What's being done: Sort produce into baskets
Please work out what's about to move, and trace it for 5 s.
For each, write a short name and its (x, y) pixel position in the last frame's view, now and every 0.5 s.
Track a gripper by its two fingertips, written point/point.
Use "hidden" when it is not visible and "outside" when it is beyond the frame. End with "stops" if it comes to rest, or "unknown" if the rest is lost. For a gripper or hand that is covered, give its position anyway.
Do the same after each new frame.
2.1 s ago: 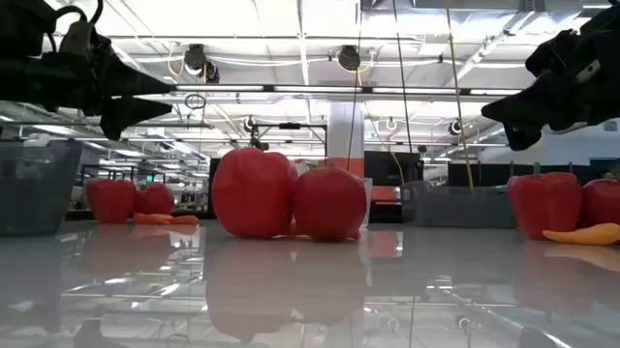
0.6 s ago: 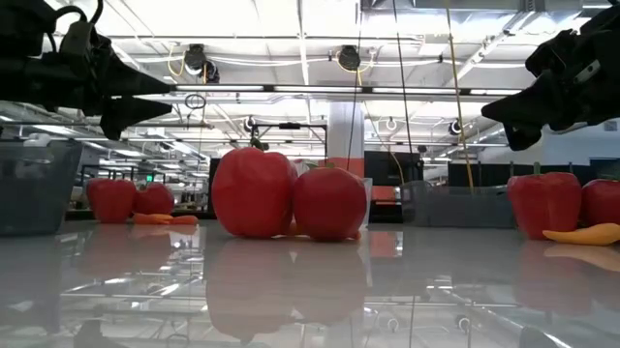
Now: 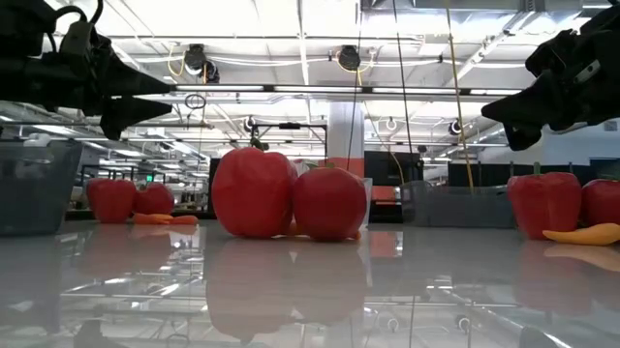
robot's left gripper: (170, 111)/(167, 93) (170, 111)/(167, 93) (170, 111)/(167, 93) (170, 111)/(168, 92) (171, 102)/(168, 82) (171, 90)/(168, 59) (177, 60)/(176, 31) (219, 40)/(220, 21) (229, 74)/(231, 58) (239, 85)/(242, 70) (240, 92)/(244, 78)
robot's right gripper: (481, 113)/(481, 113) (481, 113)/(481, 113) (481, 113)/(481, 113) (476, 85)/(476, 85) (455, 19)/(455, 23) (439, 31)/(439, 34) (447, 46)/(446, 52) (474, 59)/(474, 87) (504, 116)/(508, 135) (535, 158)/(537, 165) (537, 185)/(535, 190)

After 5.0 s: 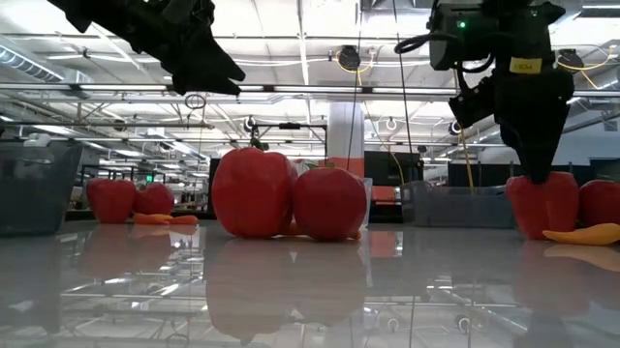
red bell pepper: (542, 205) (544, 206) (530, 191) (478, 166) (426, 140) (408, 132) (444, 151) (470, 184) (474, 198) (476, 207) (476, 207)
robot's left gripper: (240, 92)/(244, 78) (240, 92)/(244, 78) (229, 86)/(232, 72) (214, 71)/(217, 56) (220, 61)/(225, 44) (224, 63)/(230, 47) (232, 99)/(242, 82) (233, 115)/(246, 96) (232, 116)/(246, 96) (232, 116)/(246, 96) (228, 121)/(239, 99)
robot's right gripper: (537, 185)/(535, 190) (540, 206)/(537, 209) (520, 186)/(522, 194) (364, 90)/(379, 110) (361, 100)/(379, 116) (393, 129)/(414, 138) (430, 153)/(455, 154) (454, 187)/(480, 184) (455, 191)/(478, 187) (458, 189)/(481, 185) (450, 157)/(475, 157)

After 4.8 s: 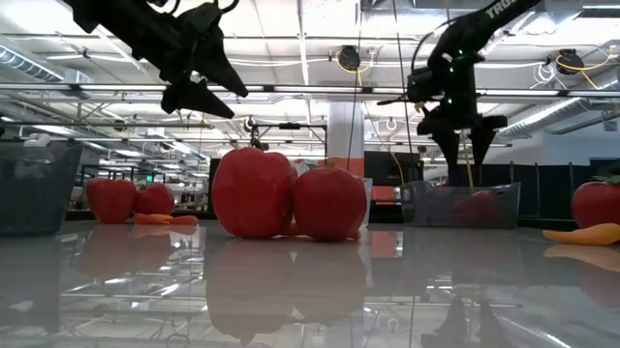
red bell pepper: hidden hidden hidden hidden hidden hidden hidden hidden hidden (575, 122) (489, 125)
robot's left gripper: (233, 115)/(246, 94) (215, 124)/(221, 102) (196, 130)/(189, 108) (208, 116)/(205, 88) (224, 106)/(224, 79) (224, 107)/(226, 82) (224, 107)/(226, 82) (224, 107)/(226, 83) (225, 108)/(226, 85) (226, 109)/(230, 89) (227, 108)/(232, 87)
robot's right gripper: (453, 169)/(477, 166) (452, 129)/(480, 135) (464, 101)/(512, 106) (522, 8)/(563, 56) outside outside outside outside outside outside (476, 101)/(478, 101)

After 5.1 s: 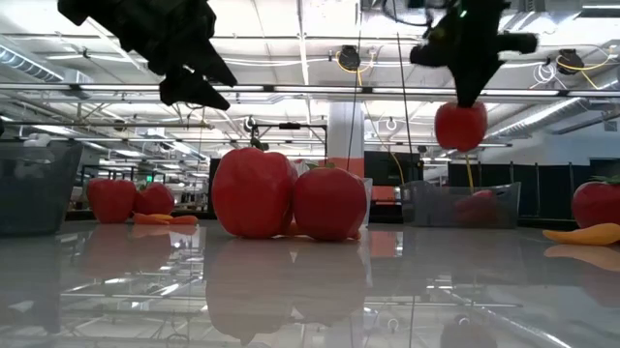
red bell pepper: (460, 126) (428, 161) (422, 191) (429, 202) stops
robot's left gripper: (228, 107)/(235, 84) (226, 109)/(236, 83) (224, 111)/(236, 85) (225, 110)/(236, 85) (231, 106)/(233, 90) (234, 120)/(224, 105) (199, 132)/(185, 109) (176, 80)/(171, 46) (168, 79)/(176, 43) (179, 97)/(189, 70) (180, 109)/(186, 86)
robot's right gripper: (464, 109)/(466, 108) (430, 147)/(431, 147) (424, 176)/(425, 176) (426, 173)/(435, 171) (403, 117)/(417, 121) outside/(274, 19) outside/(209, 19) (202, 12)/(213, 38) (234, 69)/(245, 102) (255, 112)/(277, 148) (245, 139)/(270, 164)

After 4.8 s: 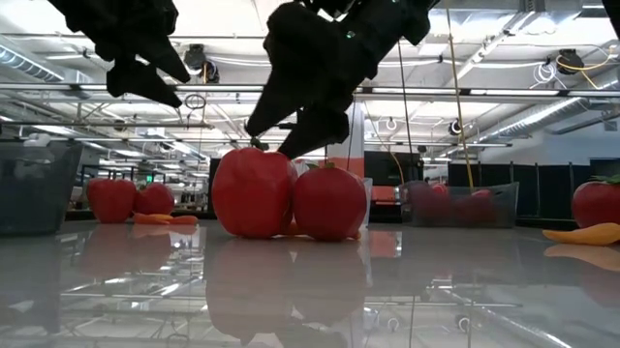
red bell pepper: (255, 192) (257, 193) (258, 193) (271, 153) (347, 124) (434, 141) (466, 169) (468, 167) (469, 173) (462, 178) (459, 180)
robot's left gripper: (180, 106)/(187, 81) (180, 110)/(186, 87) (180, 109)/(185, 87) (181, 109)/(185, 87) (182, 109)/(188, 89) (160, 127)/(170, 112) stops
robot's right gripper: (248, 133)/(273, 161) (237, 133)/(257, 154) (247, 148)/(255, 156) (255, 140)/(256, 142) (343, 93)/(344, 93) (422, 121)/(423, 121) (448, 163)/(449, 163) (461, 152)/(462, 152) (458, 153)/(459, 152) (461, 164)/(463, 164) (456, 162)/(458, 162)

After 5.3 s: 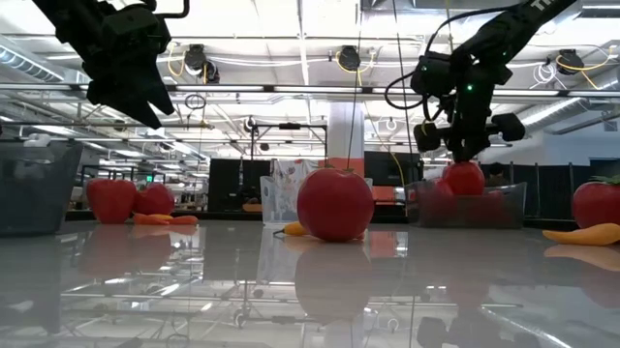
red bell pepper: (111, 200) (111, 200) (111, 200) (111, 200) (111, 200) (111, 195) (111, 190) (156, 156) (271, 80) (377, 100) (461, 135)
robot's left gripper: (159, 127)/(171, 112) (160, 117)/(171, 99) (96, 113)/(114, 108) (103, 154)/(121, 158) (112, 167)/(125, 172) (107, 175)/(115, 179) (111, 175)/(111, 176) (137, 129)/(138, 129) (254, 51)/(254, 51) (380, 91)/(380, 91) (451, 129)/(451, 129)
robot's right gripper: (457, 165)/(461, 164) (441, 158)/(460, 157) (389, 103)/(408, 115) (351, 81)/(369, 100) (349, 81)/(367, 101) (349, 81)/(368, 101) (349, 81)/(368, 101) (346, 76)/(364, 99) (402, 73)/(422, 93) (432, 54)/(450, 73) (450, 42)/(466, 58)

